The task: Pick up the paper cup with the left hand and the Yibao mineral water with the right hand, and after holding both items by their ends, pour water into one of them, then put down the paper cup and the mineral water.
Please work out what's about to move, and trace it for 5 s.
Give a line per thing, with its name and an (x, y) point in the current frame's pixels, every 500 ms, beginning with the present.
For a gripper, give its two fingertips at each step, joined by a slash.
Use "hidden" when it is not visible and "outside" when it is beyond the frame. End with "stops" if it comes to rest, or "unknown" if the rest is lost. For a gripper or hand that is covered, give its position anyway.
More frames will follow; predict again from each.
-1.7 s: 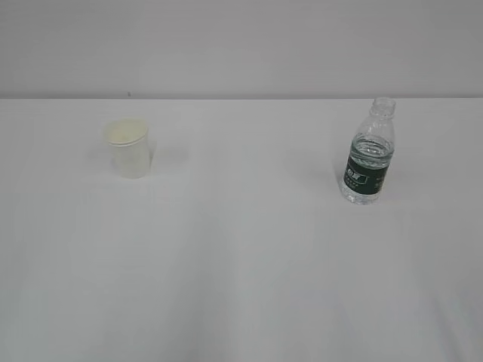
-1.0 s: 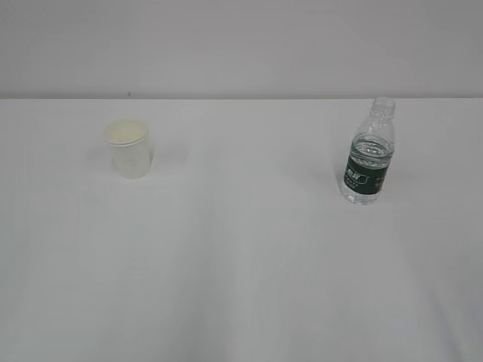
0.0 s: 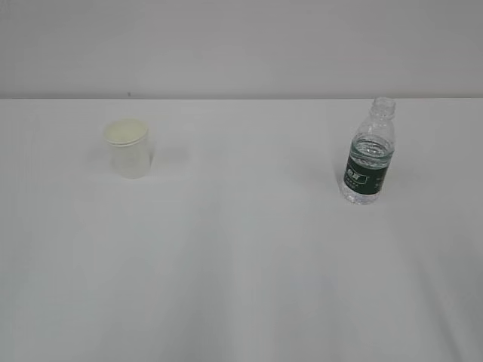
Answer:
robot's right gripper: outside outside outside outside (444, 199)/outside (424, 195)/(472, 176) (422, 197)/(470, 179) (393, 205)/(436, 190) (375, 206)/(416, 191) (367, 207)/(407, 193) (369, 203)/(409, 191)

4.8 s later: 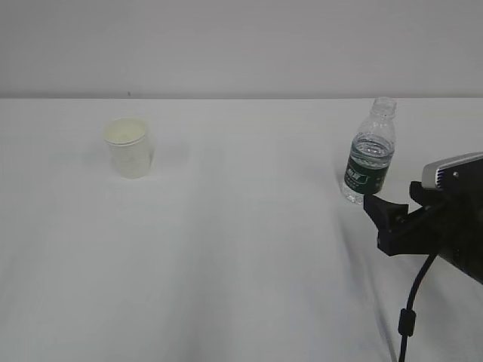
robot's right gripper: (367, 205)/(407, 192) (371, 198)/(412, 186) (362, 195)/(402, 184) (355, 201)/(392, 190) (349, 196)/(386, 186) (350, 186)/(387, 177) (349, 176)/(386, 166) (346, 184)/(382, 176) (344, 174)/(380, 165) (343, 171)/(379, 163) (341, 178)/(376, 170)

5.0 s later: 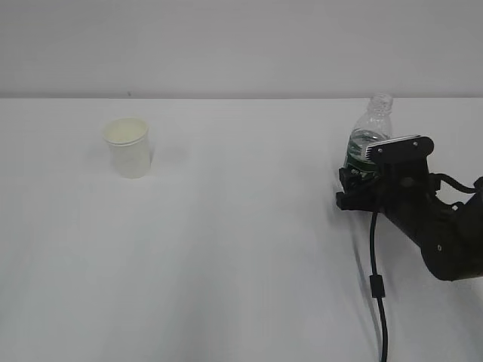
robot's right gripper: (341, 178)/(376, 170) (341, 173)/(376, 165) (343, 172)/(378, 165) (346, 171)/(374, 165) (346, 172)/(375, 165) (344, 171)/(376, 164) (343, 171)/(376, 164) (339, 173)/(379, 164) (337, 171)/(377, 161) (337, 161)/(377, 152) (338, 163)/(377, 155)

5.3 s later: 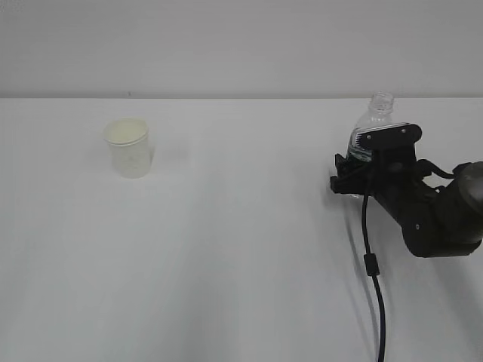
clear water bottle with green label: (368, 148) (367, 148) (366, 148) (366, 147) (366, 146) (368, 138) (372, 122) (380, 99) (391, 72) (393, 67) (395, 65)
robot's right gripper: (338, 163)/(376, 155) (341, 162)/(373, 155) (340, 163)/(372, 154) (342, 159)/(372, 150) (342, 160)/(372, 152) (343, 158)/(372, 150) (347, 135)/(377, 126) (353, 113)/(384, 102) (361, 90)/(395, 79) (364, 86)/(398, 74) (364, 86)/(398, 74)

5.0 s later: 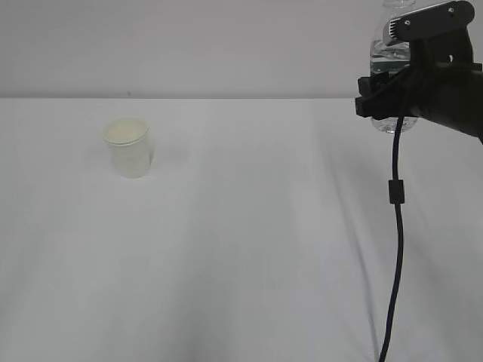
robot's left gripper: outside outside outside outside outside outside/(1, 186) outside/(15, 188) (3, 193)/(49, 202) (29, 186)/(72, 193) (50, 186)/(91, 190) (65, 191)/(103, 194)
robot's right gripper: (364, 86)/(398, 74) (364, 86)/(398, 75) (364, 87)/(398, 75) (364, 87)/(398, 75) (364, 87)/(398, 75) (364, 87)/(398, 75) (364, 87)/(398, 75) (363, 88)/(397, 76) (362, 96)/(395, 84) stops

